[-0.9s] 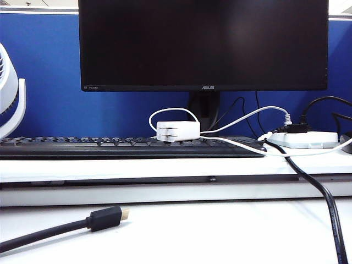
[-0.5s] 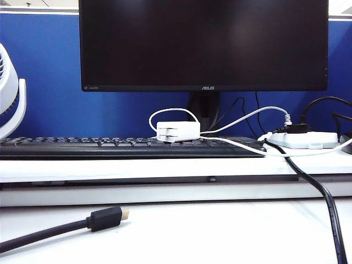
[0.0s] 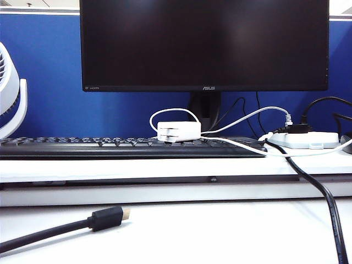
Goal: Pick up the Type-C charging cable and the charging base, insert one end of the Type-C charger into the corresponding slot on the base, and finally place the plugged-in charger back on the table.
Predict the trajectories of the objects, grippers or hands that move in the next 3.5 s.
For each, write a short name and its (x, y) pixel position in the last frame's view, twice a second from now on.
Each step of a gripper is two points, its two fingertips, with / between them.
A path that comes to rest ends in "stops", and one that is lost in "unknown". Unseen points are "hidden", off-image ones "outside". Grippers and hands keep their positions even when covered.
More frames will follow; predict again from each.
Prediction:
robot's left gripper: outside outside outside (2, 97)/(2, 97) outside stops

